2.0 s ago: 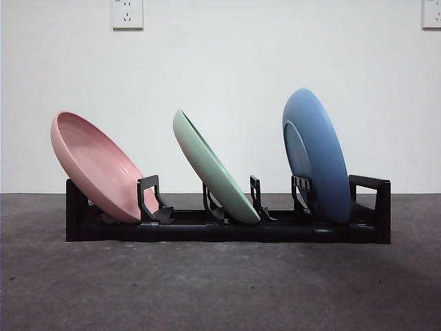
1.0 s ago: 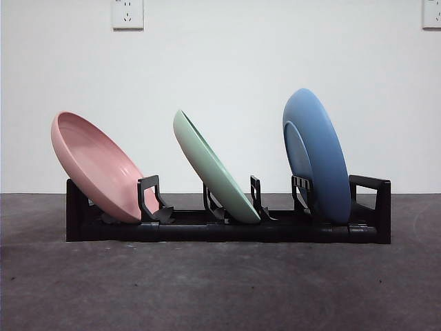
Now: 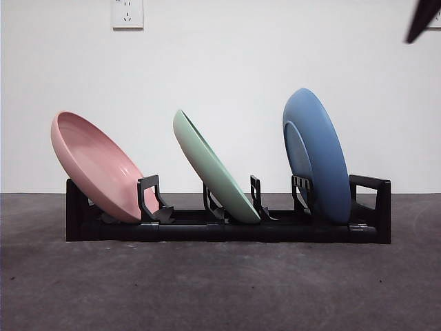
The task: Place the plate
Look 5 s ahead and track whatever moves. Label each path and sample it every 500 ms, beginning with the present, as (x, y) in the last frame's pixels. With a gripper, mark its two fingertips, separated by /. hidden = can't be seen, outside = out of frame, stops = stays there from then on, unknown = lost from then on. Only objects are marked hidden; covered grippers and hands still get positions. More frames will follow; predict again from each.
blue plate: (317, 156) (317, 156) (317, 150) (322, 87) (332, 44) (275, 121) (216, 230) (219, 264) (218, 277) stops
left gripper: outside outside outside outside outside outside outside outside outside (1, 20)/(49, 1) (30, 78)/(73, 71)
right gripper: (408, 43)/(440, 54) (319, 77)/(349, 90) (288, 94)/(304, 98) (289, 52)/(298, 49) outside (259, 92)/(264, 82) (203, 252)/(206, 236) (210, 273)/(217, 253) (175, 224)/(205, 193) outside outside

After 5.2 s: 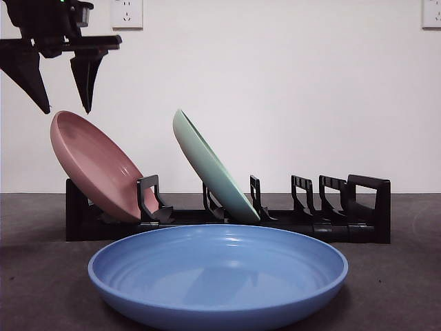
pink plate: (104, 167) (104, 167) (86, 129) (62, 88) (51, 95) (120, 122) (211, 182) (232, 246) (222, 257) (218, 268) (218, 268)
left gripper: (48, 113)/(88, 113) (54, 122)/(80, 123) (33, 95)/(53, 95) (10, 55)/(25, 54) outside (23, 91)/(41, 88) (104, 153)/(120, 149) (122, 220)/(138, 217) (84, 173)/(120, 164) (42, 114)/(103, 96) outside

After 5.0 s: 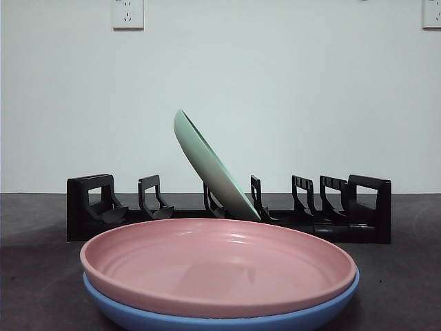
green plate: (216, 167) (216, 167) (216, 167) (216, 167) (224, 143) (248, 63) (278, 48) (248, 164) (228, 242) (220, 257) (220, 257)
right gripper: outside (171, 49)/(203, 78) (167, 105)/(191, 122) (170, 118)/(187, 124) (172, 120)/(181, 121) outside outside (188, 228)/(194, 212) (169, 264)/(184, 237) (198, 151)/(224, 136) (354, 17)/(381, 16)

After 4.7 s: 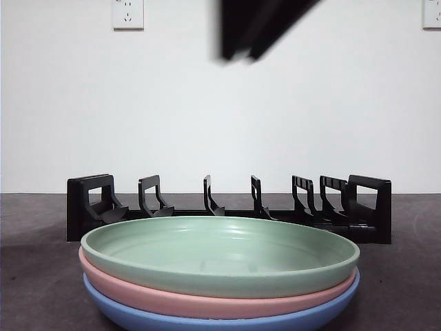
right gripper: (226, 59)/(254, 59) (400, 3)/(425, 2) (420, 7)/(435, 5) (431, 9)/(440, 7) (431, 9)/(440, 7) (431, 9)/(440, 7) (431, 9)/(440, 7) outside outside outside outside

